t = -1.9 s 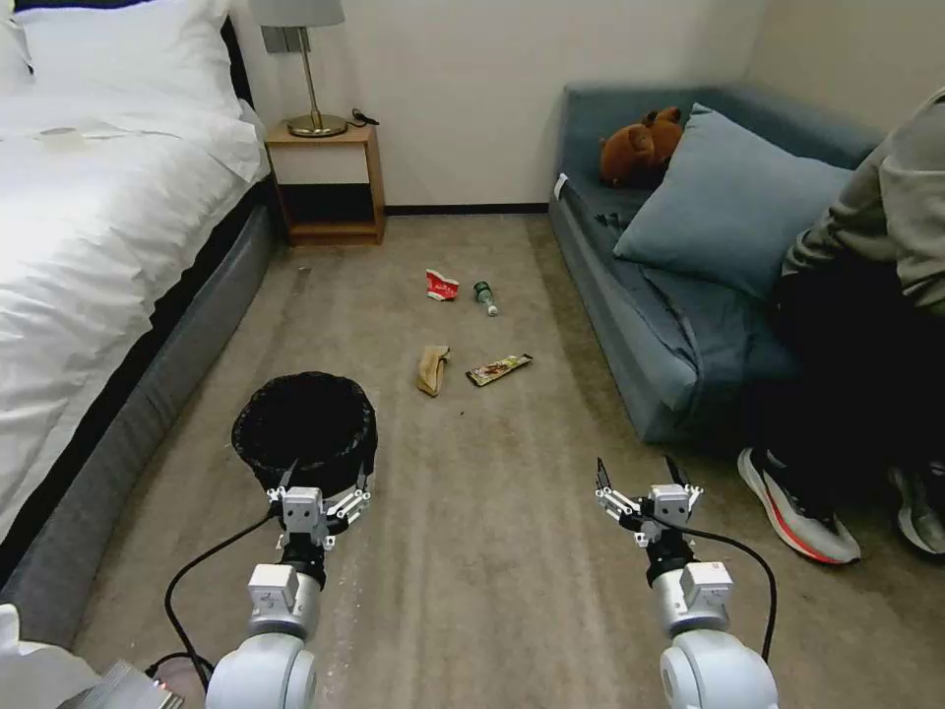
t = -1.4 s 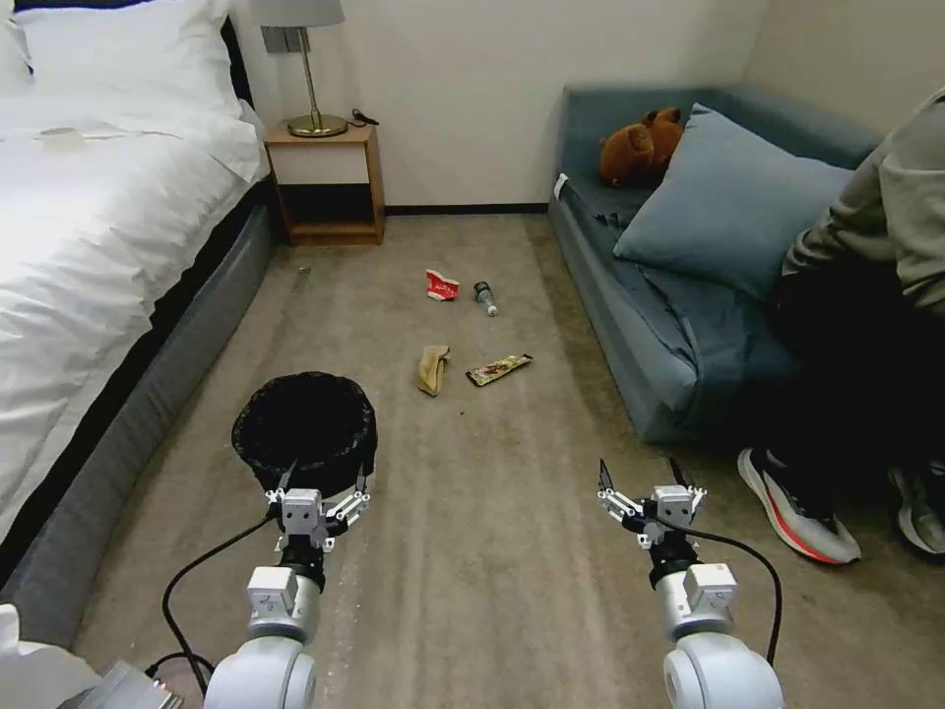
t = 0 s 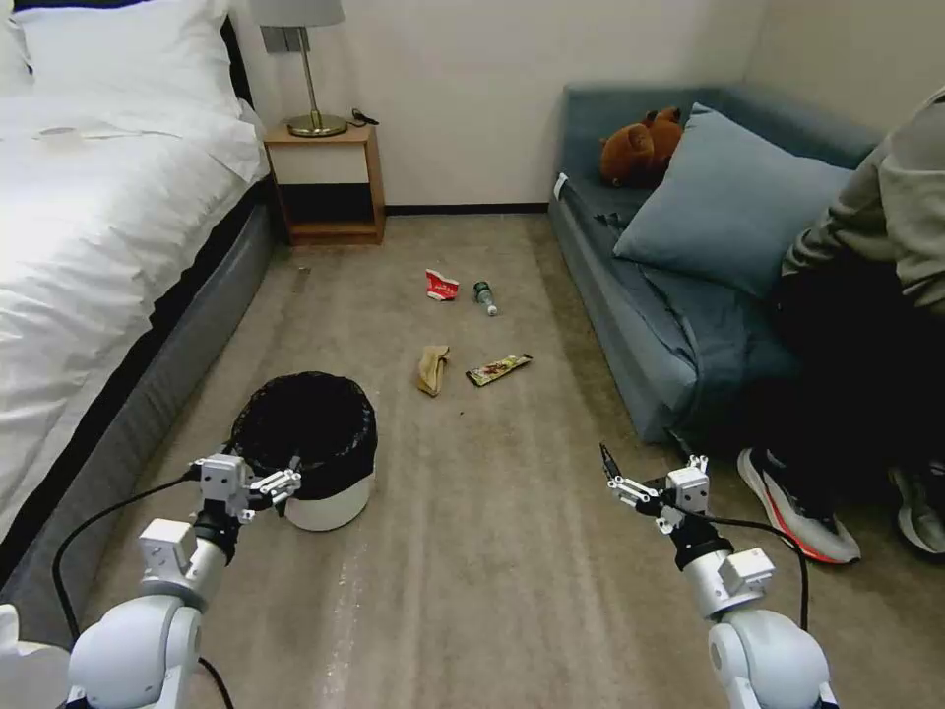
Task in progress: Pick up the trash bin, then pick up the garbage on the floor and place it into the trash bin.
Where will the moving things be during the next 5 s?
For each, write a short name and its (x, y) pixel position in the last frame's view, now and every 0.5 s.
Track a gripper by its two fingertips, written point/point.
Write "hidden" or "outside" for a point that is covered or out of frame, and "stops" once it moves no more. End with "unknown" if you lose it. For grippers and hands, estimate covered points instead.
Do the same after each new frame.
trash bin with black liner: (307, 449) (307, 449) (307, 449) (307, 449) (307, 449) (307, 450) (305, 450) (289, 462) (266, 476) (268, 464) (277, 465)
robot's left gripper: (238, 442)/(304, 453) (171, 473)/(240, 450) (201, 487)/(245, 441) (220, 481)/(260, 437) (240, 485)/(272, 441) (250, 481)/(266, 459) (254, 476)/(255, 475) (230, 488)/(231, 486) (186, 489)/(187, 488) (179, 471)/(181, 470) (190, 474)/(192, 474)
robot's right gripper: (666, 432)/(602, 448) (682, 437)/(616, 445) (677, 441)/(612, 449) (657, 446)/(594, 454) (658, 445)/(594, 455) (663, 442)/(599, 451) (662, 441)/(598, 451) (669, 432)/(603, 438) (662, 426)/(595, 429) (680, 427)/(611, 429) (681, 430)/(613, 432)

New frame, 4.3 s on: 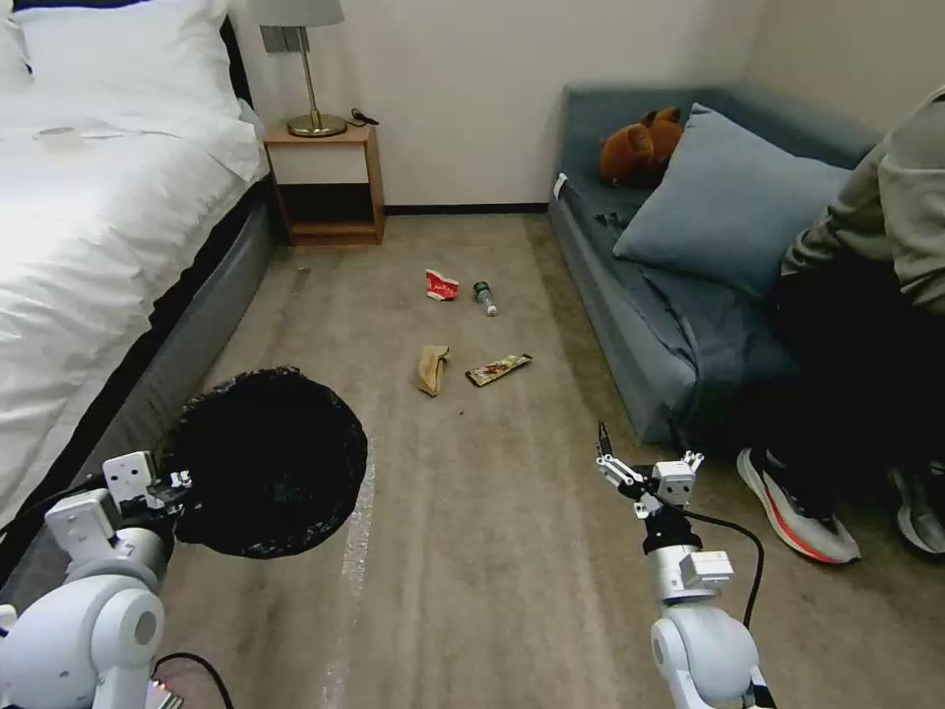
trash bin with black liner: (264, 464) (273, 465) (282, 466) (288, 466) (287, 464) stops
yellow snack wrapper: (499, 369) (499, 370) (499, 372) (500, 375) (501, 383) (501, 390) (503, 399) (503, 412) (505, 429) (506, 447) (508, 464)
brown paper bag: (433, 369) (433, 370) (433, 372) (433, 375) (431, 383) (431, 390) (433, 399) (430, 412) (428, 430) (427, 449) (425, 467)
robot's left gripper: (181, 466)/(183, 465) (183, 475)/(185, 475) (201, 469)/(203, 469) (206, 464)/(208, 463) (207, 464)/(209, 463) (202, 466)/(204, 465) stops

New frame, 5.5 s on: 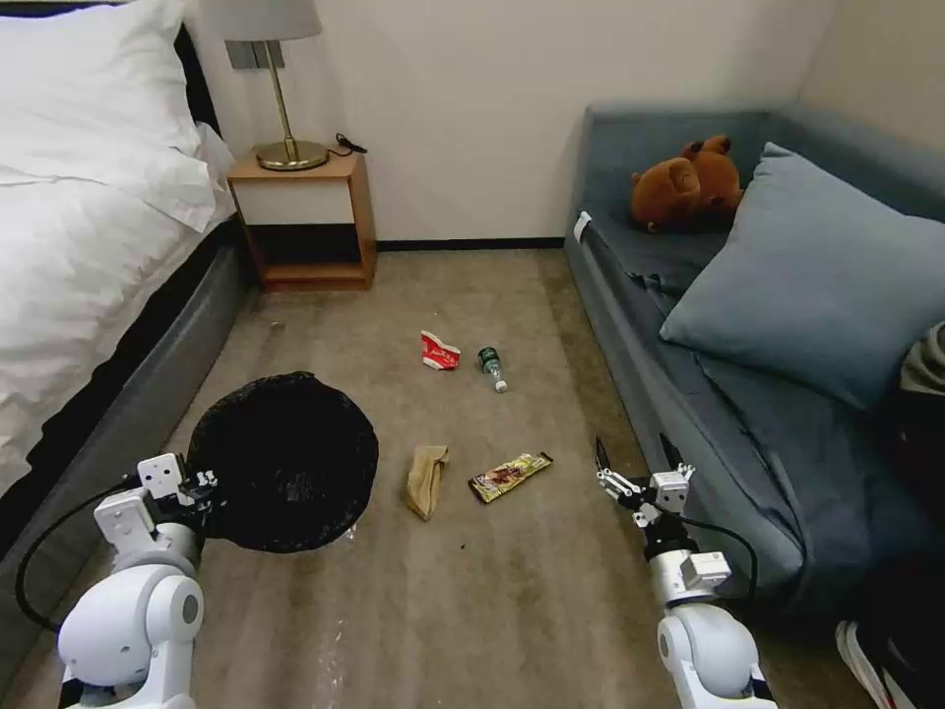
yellow snack wrapper: (511, 477) (510, 492) (511, 508) (511, 526) (514, 541) stops
brown paper bag: (427, 480) (423, 496) (422, 513) (418, 532) (419, 546) stops
robot's right gripper: (661, 437)/(599, 442) (659, 439)/(597, 443) (659, 442)/(598, 446) (655, 446)/(595, 451) (640, 450)/(582, 457) (614, 455)/(558, 465) (563, 486)/(513, 493) (556, 530)/(507, 528) (542, 545)/(495, 538) (537, 549)/(492, 539) (539, 553)/(499, 545)

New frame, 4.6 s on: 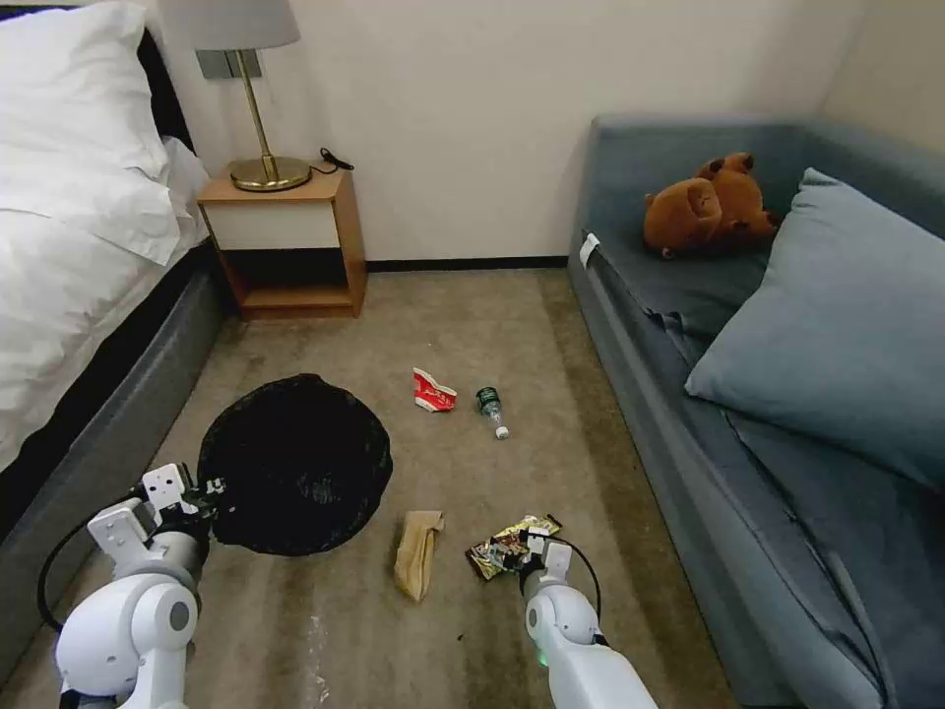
trash bin with black liner: (295, 465) (296, 465) (297, 464) (299, 465) (303, 467) (308, 470) (313, 473) (316, 473) (320, 472) stops
yellow snack wrapper: (514, 545) (513, 545) (513, 545) (513, 535) (514, 523) (489, 446) (442, 401) (361, 401) (331, 423) (334, 460) (336, 475)
robot's left gripper: (219, 474)/(220, 473) (219, 473)/(221, 472) (221, 471)/(222, 470) (224, 471)/(226, 470) (227, 474)/(228, 473) (235, 478)/(237, 478) (238, 480)/(240, 479) (243, 481)/(245, 481) (252, 481)/(253, 481) stops
robot's right gripper: (537, 550)/(492, 540) (539, 552)/(502, 545) (531, 548)/(517, 546) (525, 544)/(525, 544) (525, 521)/(525, 521) (513, 448)/(513, 448) (468, 372)/(468, 372) (368, 379)/(368, 379) (343, 422)/(343, 422) (357, 432)/(335, 443) (375, 427)/(318, 455)

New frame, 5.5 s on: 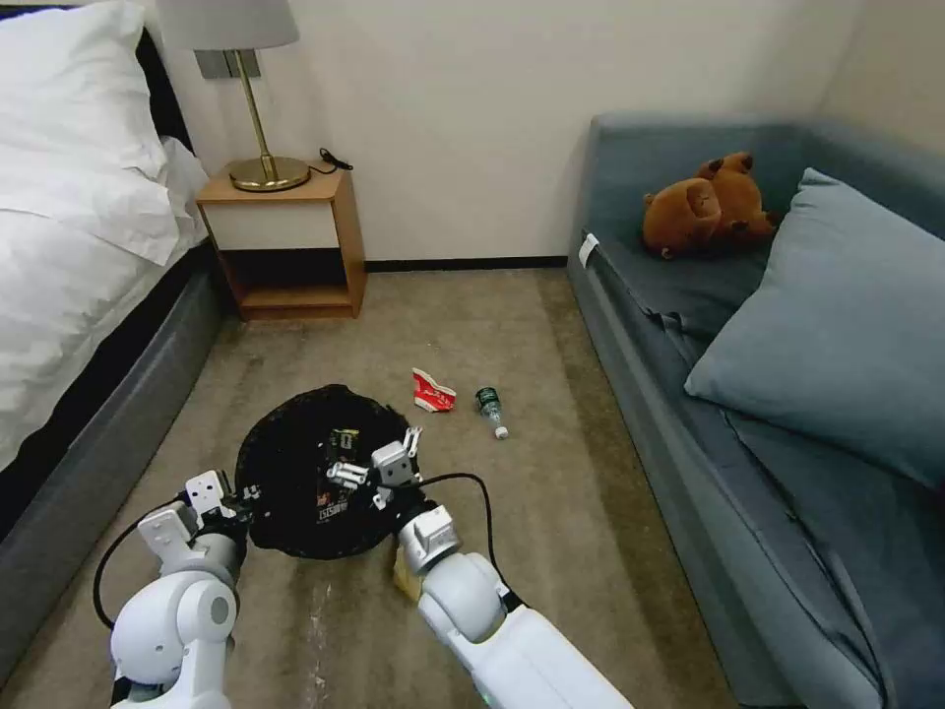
trash bin with black liner: (326, 473) (319, 471) (314, 461) stops
yellow snack wrapper: (337, 476) (331, 474) (327, 461) stops
robot's left gripper: (255, 482)/(256, 481) (246, 484)/(247, 484) (239, 469)/(240, 469) (240, 465)/(241, 464) (242, 464)/(243, 463) (241, 472)/(242, 472) (241, 468)/(242, 468) (235, 466)/(236, 465) (235, 469)/(236, 469) stops
robot's right gripper: (387, 410)/(325, 439) (457, 378)/(397, 391) (493, 422)/(441, 427) (485, 484)/(437, 491) (449, 517)/(402, 533) (432, 489)/(386, 513) (437, 494)/(391, 514) (436, 522)/(389, 535) (459, 539)/(414, 553) (452, 547)/(407, 562) (437, 549)/(414, 559)

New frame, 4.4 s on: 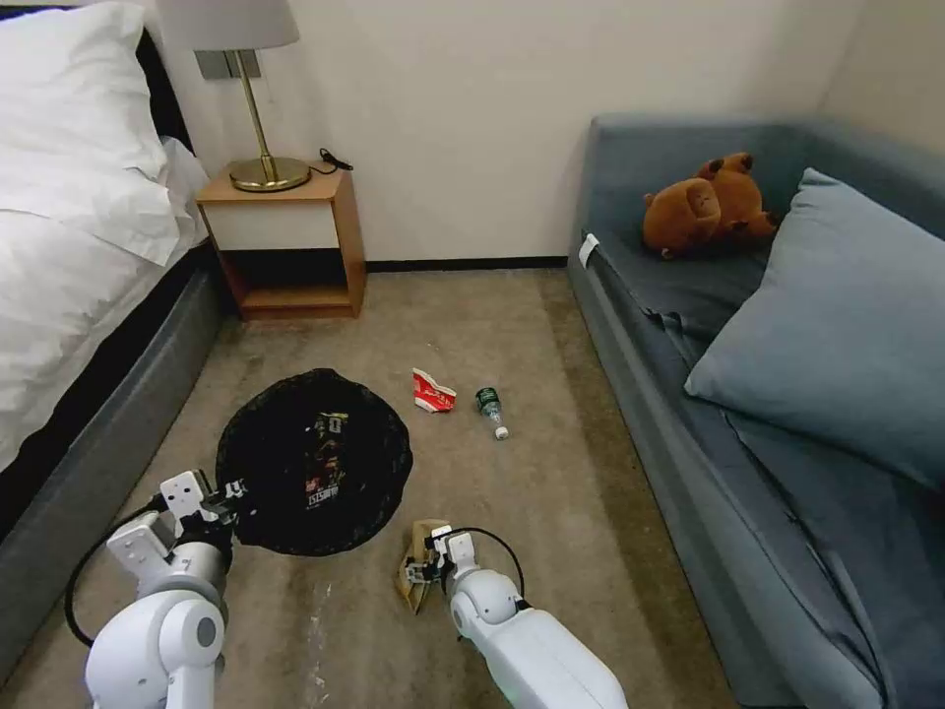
yellow snack wrapper: (325, 461) (325, 460) (325, 460) (325, 458) (327, 457) (330, 461) (334, 463) (336, 466) (338, 475) stops
brown paper bag: (422, 563) (424, 562) (425, 562) (429, 549) (440, 519) (467, 453) (479, 389) (399, 381) (335, 403) (317, 421) (313, 436)
robot's left gripper: (238, 474)/(239, 473) (239, 474)/(240, 474) (240, 474)/(241, 473) (243, 470)/(244, 470) (240, 471)/(241, 471) (246, 475)/(248, 474) (249, 478)/(249, 477) (252, 481)/(253, 480) (256, 490)/(257, 489) stops
robot's right gripper: (454, 547)/(410, 562) (438, 548)/(411, 560) (428, 551)/(425, 553) (430, 544)/(429, 544) (443, 511)/(443, 511) (489, 450)/(489, 450) (495, 389)/(495, 389) (428, 354)/(428, 354) (334, 394)/(334, 394) (334, 422)/(333, 422) (344, 426)/(316, 438)

